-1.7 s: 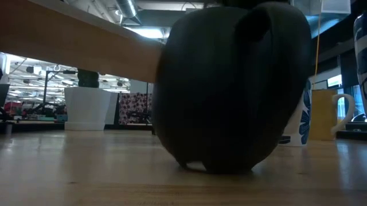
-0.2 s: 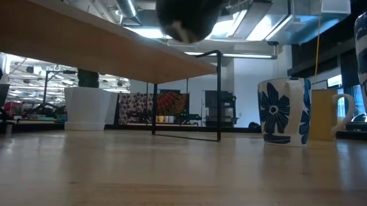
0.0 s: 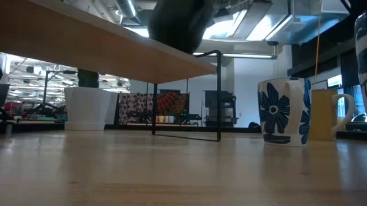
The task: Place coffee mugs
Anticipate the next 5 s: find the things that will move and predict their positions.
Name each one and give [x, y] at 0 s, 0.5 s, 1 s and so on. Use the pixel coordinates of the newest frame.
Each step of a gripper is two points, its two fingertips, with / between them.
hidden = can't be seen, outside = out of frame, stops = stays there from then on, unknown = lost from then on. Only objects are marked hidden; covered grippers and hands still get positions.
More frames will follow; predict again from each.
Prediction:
dark green mug: [181, 21] [171, 21] [158, 22] [157, 22] [156, 22] [143, 19] [111, 13] [111, 13] [104, 11] [84, 7] [83, 7]
robot's right gripper: [172, 24]/[172, 24] [162, 29]/[162, 29] [155, 23]/[154, 25] outside/[163, 1] [189, 30]/[189, 30] [170, 37]/[170, 37] [134, 25]/[134, 25] outside [141, 3]/[141, 3] [118, 11]/[118, 11] outside

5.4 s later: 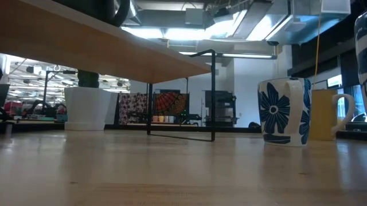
robot's right gripper: outside outside [130, 15]/[130, 15] [129, 25]/[129, 25] [113, 30]/[113, 30] [114, 29]/[114, 29] [126, 29]/[126, 29] [125, 31]/[125, 31] [122, 36]/[122, 36] [131, 41]/[131, 41] [133, 37]/[133, 37]

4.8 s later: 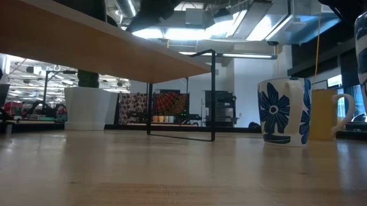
yellow mug with white handle: [322, 114] [322, 114] [322, 114] [322, 114] [322, 114] [320, 114] [301, 98] [264, 54] [202, 6] [169, 14] [161, 23]
robot's right gripper: [126, 31]/[126, 31] [194, 43]/[194, 43] [263, 56]/[259, 57] [312, 91]/[305, 92] [314, 88]/[308, 87] [316, 103]/[311, 102] [313, 103]/[313, 103] [271, 47]/[271, 47] outside [188, 6]/[188, 6] [182, 20]/[182, 20]

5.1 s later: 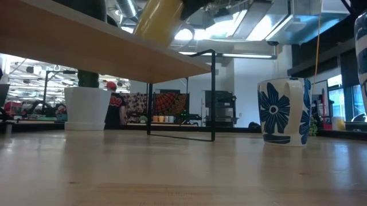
yellow mug with white handle: [160, 23] [162, 27] [162, 27] [154, 24] [155, 26] [155, 26] [151, 28] [147, 30] stops
robot's right gripper: [181, 20]/[181, 20] [180, 29]/[180, 29] [184, 29]/[180, 28] [178, 26]/[168, 22] [179, 27]/[170, 22] [195, 2]/[192, 3] [173, 18]/[173, 18] [167, 23]/[167, 23] [165, 22]/[165, 22] [230, 15]/[230, 15] outside

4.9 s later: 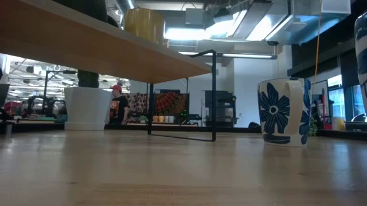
rounded black mug: hidden hidden hidden hidden hidden [268, 18] [240, 14] [200, 9] [186, 14] [185, 23] [181, 25]
robot's right gripper: outside outside outside outside outside outside [260, 3]/[260, 3] outside [206, 4]/[206, 4] [210, 10]/[210, 10] [207, 9]/[202, 11]

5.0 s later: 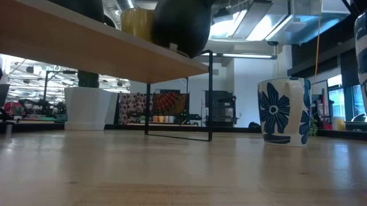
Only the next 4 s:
rounded black mug: [181, 25] [174, 25] [169, 26] [167, 25] [164, 25] [162, 25] stops
robot's right gripper: [207, 9]/[202, 11] [192, 10]/[184, 12] [186, 15]/[179, 17] [189, 13]/[179, 15] outside [264, 17]/[254, 26] [285, 53]/[275, 59] [289, 74]/[280, 77] [281, 90]/[276, 91]

